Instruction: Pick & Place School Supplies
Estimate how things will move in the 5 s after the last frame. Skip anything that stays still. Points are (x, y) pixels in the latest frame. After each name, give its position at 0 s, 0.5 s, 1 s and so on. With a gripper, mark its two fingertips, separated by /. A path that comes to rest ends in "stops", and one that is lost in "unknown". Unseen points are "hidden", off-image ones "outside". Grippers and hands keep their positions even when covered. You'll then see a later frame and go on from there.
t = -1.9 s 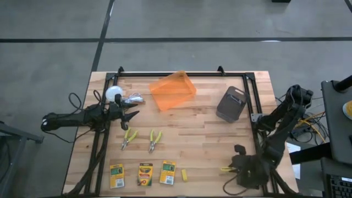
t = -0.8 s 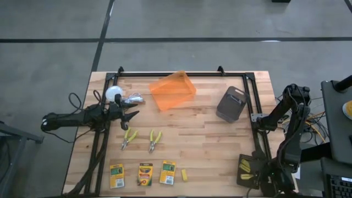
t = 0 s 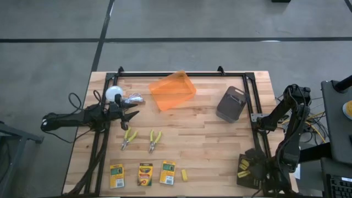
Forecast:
robot's right gripper: (247, 175)/(245, 172) (249, 177)/(247, 174) (248, 176)/(245, 174) (247, 178)/(245, 176) (246, 178)/(244, 176) (245, 177)/(243, 174) (246, 178)/(243, 173) (246, 180)/(243, 176) (237, 174)/(234, 169) (218, 160)/(217, 155) (199, 148)/(200, 144)

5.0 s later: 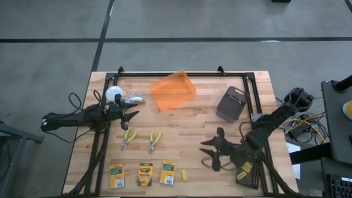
robot's right gripper: (199, 148)/(200, 144) (195, 137)/(196, 135) (192, 139)/(193, 136) (188, 144)/(189, 142) (186, 148)/(188, 145) (181, 161)/(181, 157) (180, 167)/(179, 165) (179, 171)/(178, 167) (182, 178)/(181, 172) (183, 176)/(182, 170) (181, 173)/(181, 168)

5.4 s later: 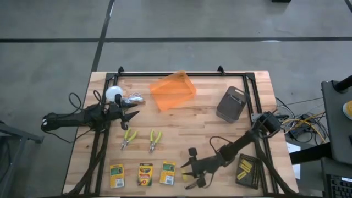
robot's right gripper: (182, 174)/(180, 169) (180, 177)/(178, 171) (180, 177)/(179, 171) (182, 177)/(180, 171) (185, 174)/(184, 169) (188, 175)/(186, 170) (194, 177)/(192, 172) (187, 178)/(185, 172) (188, 180)/(185, 175) (190, 181)/(187, 177) (190, 181)/(187, 177)

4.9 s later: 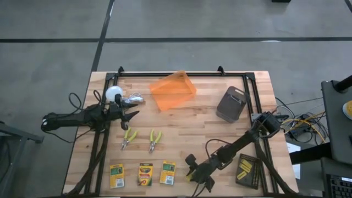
yellow eraser: (190, 176) (189, 175) (189, 176) (189, 173) (195, 172) (210, 173) (224, 174) (231, 174) (237, 173) (242, 173) (243, 172)
robot's right gripper: (190, 181)/(187, 177) (189, 178)/(186, 174) (188, 178)/(186, 175) (188, 177)/(186, 174) (189, 175)/(188, 172) (203, 176)/(201, 173) (223, 178)/(220, 174) (237, 175)/(234, 172) (245, 178)/(241, 176) (246, 176)/(243, 173) (238, 168)/(236, 165)

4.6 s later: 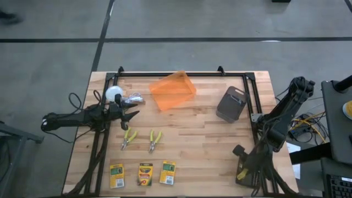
yellow eraser: (241, 175) (241, 175) (241, 175) (241, 175) (241, 175) (241, 175) (241, 175) (241, 175) (240, 171) (238, 168) (238, 167)
yellow eraser: (243, 173) (242, 172) (243, 171) (245, 170) (246, 166) stops
black mesh basket: (249, 172) (249, 172) (249, 172) (249, 172) (249, 172) (249, 172) (249, 172) (248, 171) (246, 168) (245, 166) (245, 166)
robot's right gripper: (246, 175)/(243, 172) (239, 169)/(237, 166) (249, 174)/(247, 171) (250, 170)/(249, 166) (249, 167)/(247, 164) (246, 167)/(244, 164) (246, 168)/(244, 165) (246, 167)/(244, 164) (245, 166)/(244, 163) (246, 168)/(243, 163) (247, 171)/(244, 166)

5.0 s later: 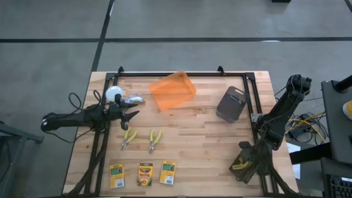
robot's right gripper: (247, 171)/(244, 166) (246, 171)/(243, 166) (242, 167)/(239, 161) (228, 157)/(226, 150) (221, 150)/(220, 143) (207, 149)/(206, 142) (197, 156)/(196, 149) (198, 149)/(198, 143) (206, 131)/(206, 125) (204, 121)/(205, 116) (202, 109)/(202, 105)

